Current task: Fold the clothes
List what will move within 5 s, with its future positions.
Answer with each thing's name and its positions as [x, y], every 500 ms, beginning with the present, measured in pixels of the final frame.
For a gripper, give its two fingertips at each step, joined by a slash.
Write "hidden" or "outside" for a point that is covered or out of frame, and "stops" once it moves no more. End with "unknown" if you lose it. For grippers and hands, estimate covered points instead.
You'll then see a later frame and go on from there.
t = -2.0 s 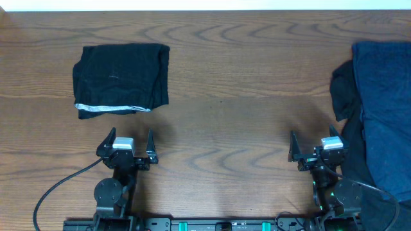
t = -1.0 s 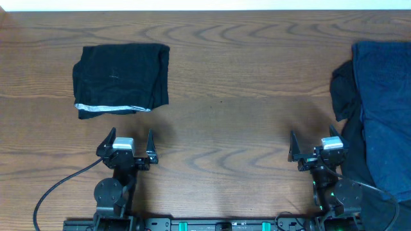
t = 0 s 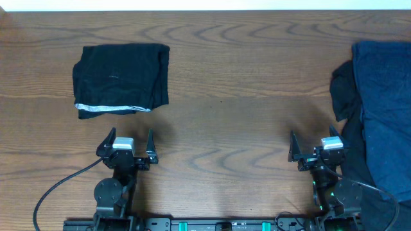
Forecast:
robot's right gripper: [292, 131]/[327, 126] [292, 131]/[328, 126] [293, 133]/[327, 129] [307, 111]/[345, 112] [318, 38]/[358, 37] [355, 37]/[391, 39] [348, 44]/[376, 45] [352, 55]/[376, 57] [363, 56]/[369, 57] [371, 48]/[376, 49] [362, 44]/[378, 45]

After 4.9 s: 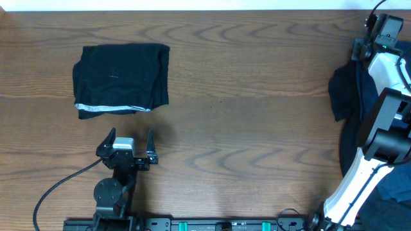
blue shorts: [389, 119] [389, 119] [389, 119] [390, 119] [373, 109] [336, 113] [292, 131] [285, 135] [285, 135] [285, 135] [280, 134]
loose black garment: [376, 142] [376, 142] [376, 142] [375, 142] [373, 140] [371, 135] [369, 132] stops
robot's right gripper: [366, 46]/[374, 46] [352, 45]/[371, 46] [363, 49]/[363, 49] [377, 39]/[377, 39] [389, 33]/[389, 33] [278, 53]/[278, 53] [213, 105]/[213, 105] [221, 94]/[235, 87] [307, 95]/[307, 95] [270, 120]/[270, 120] [249, 129]/[249, 129]

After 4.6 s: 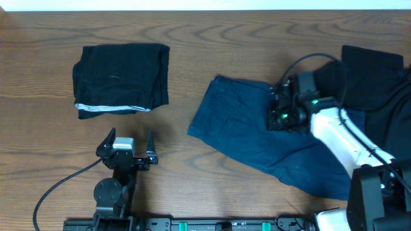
blue shorts: [285, 135] [279, 133] [272, 132] [262, 133] [256, 136] stops
loose black garment: [369, 132] [369, 132] [368, 132] [368, 132] [368, 132] [368, 132] [368, 131] [369, 130] [374, 124] stops
robot's right gripper: [264, 121]/[264, 121] [249, 129]/[249, 129] [234, 127]/[234, 127] [213, 131]/[213, 131] [245, 114]/[245, 114] [312, 115]/[312, 115] [336, 140]/[336, 140] [350, 130]/[350, 130] [381, 128]/[381, 128] [372, 76]/[387, 89] [337, 67]/[364, 82]

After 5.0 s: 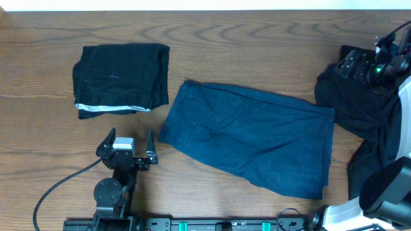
robot's left gripper: [118, 129]/[153, 132] [118, 129]/[153, 132] [118, 129]/[153, 132] [118, 129]/[153, 132] [118, 129]/[153, 132] [118, 129]/[153, 132] [119, 129]/[153, 132] [119, 129]/[153, 132] [135, 130]/[167, 138] [133, 116]/[165, 118] [156, 127]/[175, 124]
robot's right gripper: [337, 67]/[364, 82] [337, 67]/[364, 82] [337, 67]/[364, 82] [343, 63]/[372, 78] [330, 68]/[352, 80] [297, 115]/[297, 115] [279, 141]/[279, 141] [278, 139]/[278, 139] [280, 117]/[280, 117] [281, 118]/[281, 118] [279, 118]/[283, 119]

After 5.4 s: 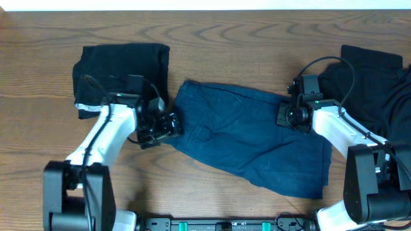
robot's left gripper: [164, 141]/[185, 133] [184, 137]/[184, 137] [193, 115]/[194, 115] [192, 117]/[192, 117] [192, 124]/[193, 123] [183, 133]/[202, 129] [174, 142]/[196, 136] [169, 144]/[195, 136] [172, 138]/[196, 128] [188, 128]/[189, 128] [198, 114]/[199, 113]
robot's right gripper: [278, 118]/[284, 120] [278, 118]/[284, 120] [278, 118]/[284, 120] [277, 120]/[283, 121] [277, 120]/[283, 121] [276, 120]/[283, 122] [275, 120]/[283, 122] [274, 120]/[284, 122] [274, 120]/[284, 122] [276, 121]/[281, 122] [285, 111]/[290, 112]

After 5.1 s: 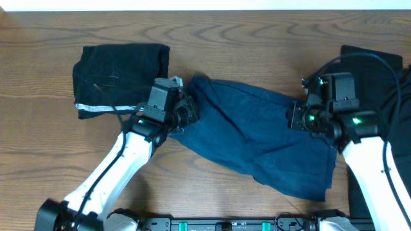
blue shorts: [259, 135] [246, 120] [235, 106] [228, 95] [219, 90] [213, 102] [208, 113] [205, 121] [205, 121] [206, 123] [207, 124]
blue shorts: hidden [250, 132] [250, 132] [250, 132] [256, 131] [282, 130] [309, 128] [325, 127] [334, 126] [356, 123] [378, 119]
loose black garment: [374, 124] [374, 124] [374, 124] [374, 124] [374, 125] [376, 127] [378, 130] [379, 131] [381, 135] [387, 145] [392, 155]
robot's left gripper: [200, 107]/[201, 107] [207, 68]/[208, 68] [207, 36]/[208, 36] [201, 23]/[202, 24] [191, 23]/[192, 23] [179, 56]/[180, 56] [176, 64]/[177, 64] [176, 67]/[177, 67] [177, 66]/[178, 67] [180, 66]/[181, 67] [183, 64]/[183, 65]
robot's right gripper: [287, 114]/[288, 114] [288, 126]/[288, 126] [301, 124]/[301, 124] [290, 121]/[290, 121] [286, 108]/[286, 108] [355, 114]/[355, 114] [363, 86]/[363, 86] [287, 87]/[287, 87] [281, 101]/[281, 101] [351, 81]/[351, 81] [380, 85]/[382, 86]

